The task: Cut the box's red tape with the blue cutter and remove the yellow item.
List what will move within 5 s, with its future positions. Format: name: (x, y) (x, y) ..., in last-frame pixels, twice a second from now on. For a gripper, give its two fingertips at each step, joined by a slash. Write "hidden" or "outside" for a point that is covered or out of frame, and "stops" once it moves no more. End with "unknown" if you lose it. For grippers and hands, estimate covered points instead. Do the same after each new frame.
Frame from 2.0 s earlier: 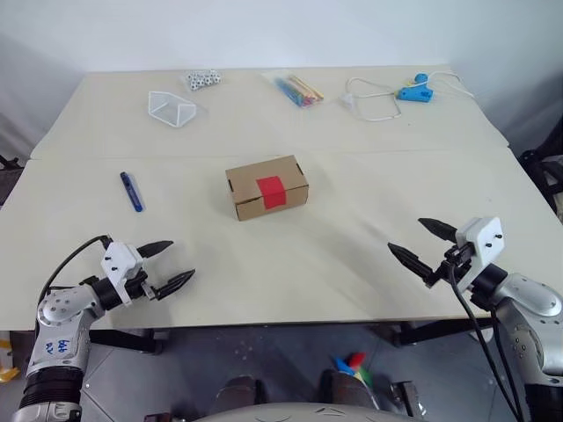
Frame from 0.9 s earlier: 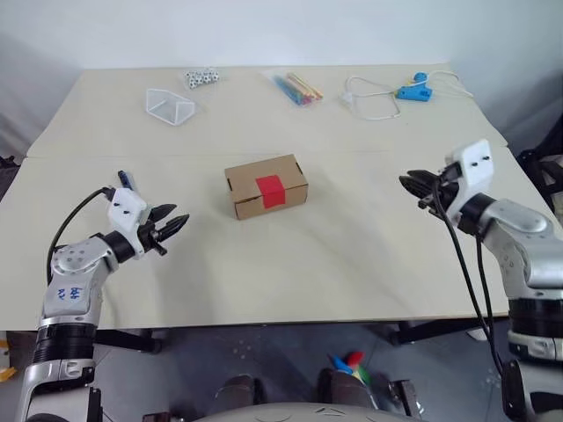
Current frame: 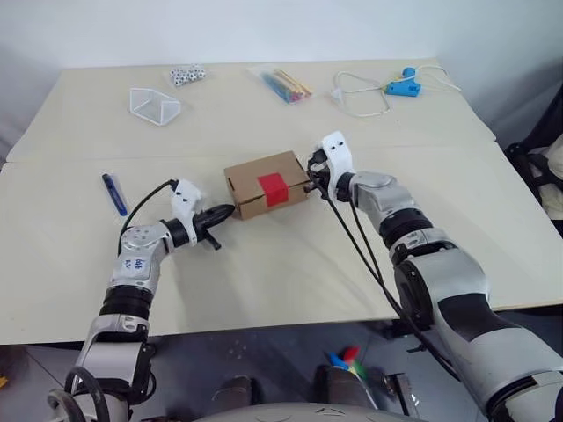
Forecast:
cardboard box with red tape: (267, 185) (269, 195) (267, 206) (278, 205) (287, 207) (301, 217) (302, 215) (303, 215) (304, 215) (307, 215) (311, 215)
blue cutter: (114, 194) (112, 196) (111, 197) (123, 192) (118, 192) (121, 189) (121, 189) (121, 189) (125, 188) (128, 186) hidden
left gripper: (234, 207)/(235, 209) (244, 227)/(245, 230) (255, 247)/(256, 250) (199, 231)/(200, 234) (259, 214)/(260, 217) (283, 236)/(284, 239) (292, 238)/(292, 242) (296, 241)/(296, 244) (252, 210)/(252, 213) (187, 175)/(216, 191) (151, 163)/(186, 172)
right gripper: (309, 173)/(308, 177) (306, 168)/(305, 171) (298, 156)/(297, 160) (341, 182)/(340, 186) (315, 195)/(314, 199) (321, 195)/(320, 199) (315, 188)/(314, 192) (314, 186)/(313, 189) (367, 174)/(366, 178) (385, 200)/(369, 232) (407, 187)/(393, 224)

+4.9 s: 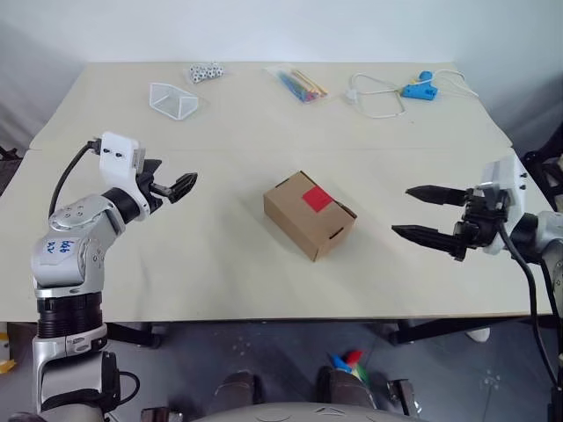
blue cutter: hidden (139, 182) (136, 181) (135, 181) hidden (122, 186) (128, 187) stops
left gripper: (162, 161)/(197, 173) (109, 172)/(142, 169) (117, 188)/(150, 184) (123, 193)/(144, 189) (126, 195)/(133, 194) (119, 200)/(126, 200) (116, 203)/(131, 202) (113, 204)/(134, 203) (120, 205)/(129, 205) stops
right gripper: (406, 191)/(391, 227) (412, 170)/(398, 212) (405, 163)/(393, 208) (406, 164)/(394, 208) (407, 164)/(396, 208) (409, 164)/(397, 208) (407, 165)/(395, 208) (403, 165)/(391, 208) (405, 163)/(394, 206) stops

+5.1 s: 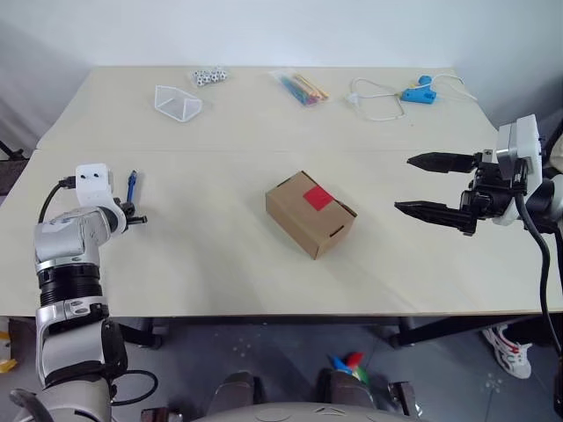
cardboard box with red tape: (311, 215) (311, 215) (310, 215) (307, 215) (305, 215) (306, 214) (306, 214) (300, 214) (293, 214) stops
blue cutter: (130, 190) (133, 191) (133, 191) (130, 193) (127, 195) (177, 228) (227, 260) (236, 283) (231, 290) (227, 295) (227, 294)
left gripper: (124, 206)/(131, 207) (118, 206)/(135, 207) (117, 207)/(135, 208) (120, 207)/(132, 208) (121, 208)/(128, 209) (168, 233)/(172, 236) (215, 258)/(216, 264) (223, 279)/(222, 285) (214, 286)/(213, 292) (209, 290)/(208, 296) (209, 290)/(209, 296)
right gripper: (407, 161)/(394, 204) (407, 161)/(394, 204) (406, 161)/(394, 204) (405, 160)/(392, 203) (405, 160)/(391, 203) (359, 204)/(351, 230) (313, 248)/(312, 257) (260, 276)/(259, 280) (252, 291)/(252, 295) (248, 294)/(248, 297) (232, 292)/(232, 296)

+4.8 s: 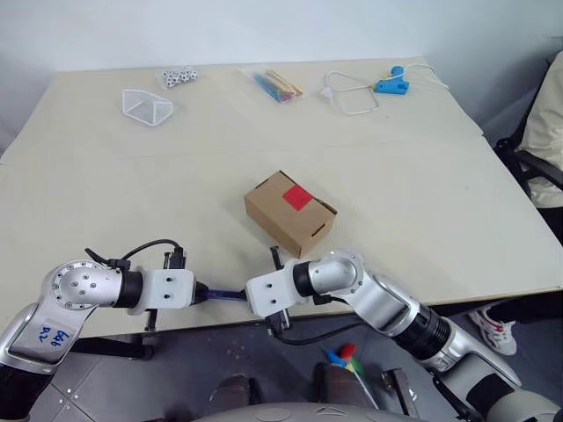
blue cutter: (227, 295) (228, 294) (225, 261) (219, 199) (226, 161) (233, 154) (234, 152) (242, 136) (292, 117) (333, 132) (330, 156)
left gripper: (209, 290)/(208, 296) (209, 290)/(209, 296) (210, 260)/(210, 266) (204, 199)/(207, 205) (211, 161)/(216, 168) (219, 154)/(223, 162) (219, 153)/(223, 161) (206, 140)/(225, 169) (193, 129)/(222, 168) (227, 154)/(241, 173) (263, 183)/(265, 188)
right gripper: (239, 293)/(239, 296) (222, 291)/(222, 295) (244, 243)/(242, 255) (277, 158)/(260, 175) (259, 135)/(246, 145) (243, 145)/(240, 153) (247, 144)/(242, 154) (255, 130)/(251, 137) (304, 112)/(301, 119) (345, 127)/(341, 135) (343, 152)/(337, 159)

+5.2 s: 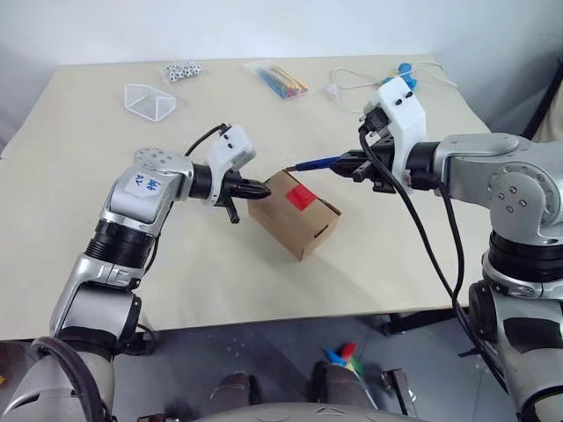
blue cutter: (323, 164) (325, 161) (328, 162) (327, 165) (329, 176) (333, 180) (346, 176) (380, 166) (415, 156) (426, 190) (404, 228)
right gripper: (335, 159)/(329, 166) (336, 157)/(330, 165) (339, 157)/(333, 165) (339, 161)/(333, 169) (341, 172)/(335, 180) (344, 176)/(338, 183) (359, 172)/(353, 179) (398, 162)/(391, 169) (437, 152)/(429, 160) (456, 189)/(441, 196) (451, 227)/(422, 236)

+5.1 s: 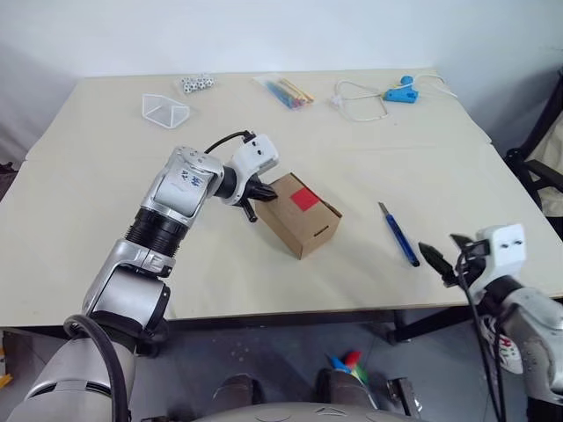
cardboard box with red tape: (298, 215) (294, 214) (296, 215) (297, 219) (296, 224) (298, 224) (298, 224) (297, 224) (299, 224) (303, 228) (306, 229)
left gripper: (277, 194)/(277, 198) (271, 191)/(271, 194) (219, 207)/(219, 211) (251, 224)/(251, 228) (268, 219)/(268, 222) (262, 213)/(262, 216) (263, 194)/(263, 197) (287, 203)/(286, 207) (298, 205)/(297, 208) (298, 210)/(297, 214) (297, 215)/(296, 218)
right gripper: (450, 235)/(419, 244) (421, 168)/(397, 183) (348, 193)/(347, 197) (329, 216)/(329, 220) (325, 228)/(325, 231) (343, 204)/(338, 212) (368, 170)/(341, 195) (350, 171)/(319, 205) (353, 184)/(323, 219) (372, 210)/(347, 246) (381, 225)/(361, 261)

